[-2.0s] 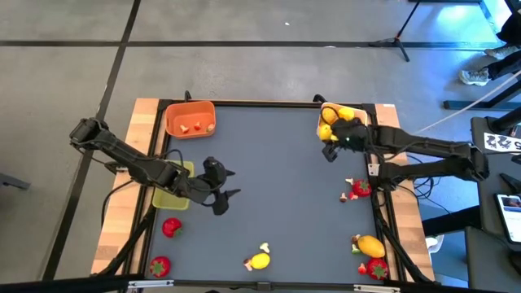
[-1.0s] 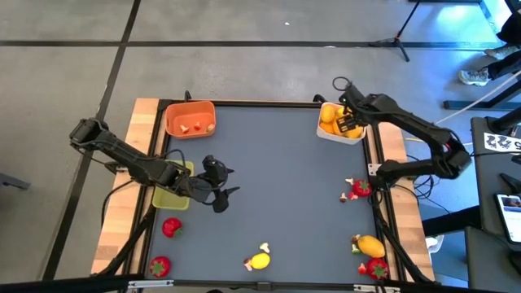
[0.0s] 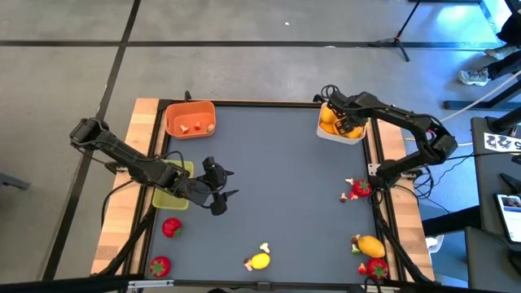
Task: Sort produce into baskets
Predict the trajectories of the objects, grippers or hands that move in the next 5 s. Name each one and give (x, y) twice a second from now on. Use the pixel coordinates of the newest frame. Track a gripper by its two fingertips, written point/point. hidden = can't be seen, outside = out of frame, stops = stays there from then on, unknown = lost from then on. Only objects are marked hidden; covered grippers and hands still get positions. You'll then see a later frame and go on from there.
orange-yellow mango: (370, 246) (370, 246) (370, 246) (370, 246) (370, 246) (370, 246) (371, 246) (373, 248) (373, 245) (371, 231) (364, 216)
robot's right gripper: (354, 124)/(370, 117) (352, 124)/(367, 116) (320, 152)/(330, 139) (322, 191)/(329, 176) (340, 223)/(346, 207) (362, 247)/(368, 230) (367, 252)/(374, 236) (367, 251)/(374, 236) (368, 250)/(372, 239) (364, 235)/(368, 223) (354, 220)/(360, 209)

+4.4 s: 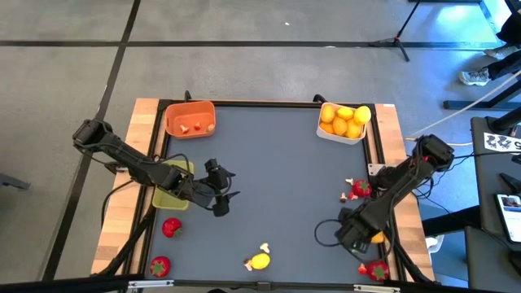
orange-yellow mango: (372, 234) (366, 219) (359, 204) (357, 185) (359, 164) hidden hidden hidden hidden hidden hidden
robot's right gripper: (366, 236)/(370, 225) (355, 222)/(360, 211) (351, 212)/(357, 201) (350, 194)/(357, 184) (355, 172)/(363, 163) (354, 140)/(365, 133) (349, 126)/(359, 118) (350, 130)/(361, 122) (349, 131)/(361, 122) (349, 128)/(361, 119) (344, 133)/(357, 124)

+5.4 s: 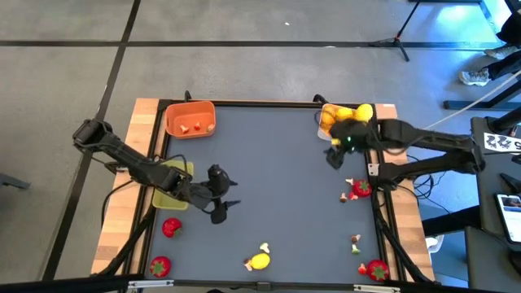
yellow lemon: (260, 261) (260, 261) (260, 261) (260, 261) (260, 261) (260, 261) (260, 265) (265, 257) (272, 245) stops
pale green mushroom: (265, 247) (265, 247) (265, 247) (265, 247) (265, 247) (265, 247) (265, 247) (265, 244) (264, 238) stops
robot's left gripper: (238, 185)/(240, 202) (237, 191)/(239, 207) (237, 193)/(238, 209) (246, 208)/(244, 224) (260, 242)/(255, 259) (261, 250)/(254, 266) (261, 254)/(255, 268) (259, 256)/(257, 262) (257, 254)/(256, 254) (257, 248)/(256, 248) (259, 243)/(259, 243)
robot's right gripper: (324, 151)/(333, 139) (304, 191)/(305, 175) (290, 214)/(289, 197) (287, 214)/(287, 197) (291, 229)/(291, 212) (292, 230)/(293, 213) (292, 228)/(293, 211) (291, 228)/(293, 211) (292, 235)/(293, 218) (279, 248)/(278, 230) (270, 250)/(268, 232)

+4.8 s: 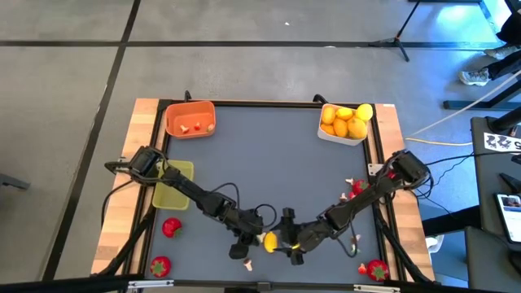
yellow lemon: (270, 242) (269, 243) (270, 243) (283, 235) (301, 205) (317, 162) (328, 124) (334, 114) hidden hidden hidden
robot's left gripper: (258, 245)/(258, 245) (259, 243)/(259, 243) (260, 242)/(260, 242) (256, 240)/(255, 240) (254, 231)/(254, 231) (262, 200)/(262, 201) (258, 194)/(258, 195) (253, 194)/(253, 194) stops
robot's right gripper: (273, 249)/(271, 231) (270, 252)/(267, 235) (272, 248)/(271, 239) (282, 239)/(281, 230) (298, 214)/(299, 204) (315, 158)/(319, 150) (332, 123)/(338, 117) (336, 112)/(343, 107) (335, 114)/(344, 109) (329, 115)/(341, 105) (323, 145)/(331, 132)

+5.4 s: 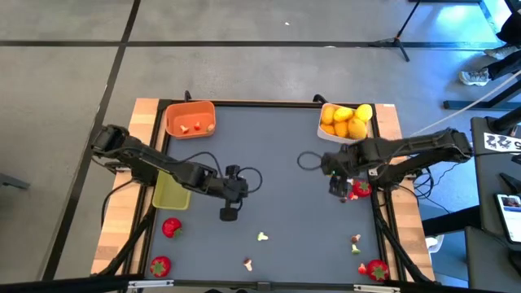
brown-capped mushroom: (343, 198) hidden hidden hidden hidden hidden hidden (282, 199) (278, 201) (274, 204) (273, 207)
robot's left gripper: (247, 196)/(247, 197) (245, 202)/(245, 202) (245, 202)/(245, 202) (247, 202)/(247, 202) (247, 202)/(247, 202) (249, 202)/(249, 203) (252, 192)/(252, 201) (264, 194)/(263, 204) (273, 193)/(272, 203) (275, 198)/(273, 206) (274, 204)/(273, 206)
robot's right gripper: (331, 182)/(336, 168) (337, 202)/(342, 189) (340, 204)/(345, 193) (339, 201)/(342, 195) (341, 203)/(343, 198) (345, 201)/(345, 201) (328, 196)/(328, 196) (290, 199)/(290, 199) (280, 203)/(280, 203) (274, 206)/(274, 206) (275, 206)/(275, 206)

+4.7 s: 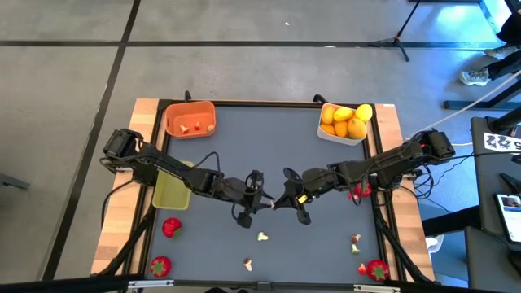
brown-capped mushroom: (273, 205) (272, 208) (266, 204) (246, 186) hidden hidden hidden hidden hidden (201, 130) (201, 130)
robot's left gripper: (274, 200)/(273, 206) (273, 206)/(273, 206) (267, 204)/(267, 204) (236, 179)/(236, 180) (213, 150)/(213, 151) (201, 143)/(202, 144) (191, 123)/(192, 124) (192, 121)/(196, 125) (207, 131)/(212, 137) (245, 177)/(245, 186) (260, 213)/(258, 222)
robot's right gripper: (275, 206)/(274, 205) (275, 206)/(275, 206) (289, 211)/(287, 201) (300, 200)/(303, 190) (302, 197)/(306, 187) (299, 185)/(304, 175) (301, 171)/(306, 162) (303, 177)/(308, 168) (306, 196)/(307, 186) (295, 201)/(297, 190) (293, 201)/(296, 190)

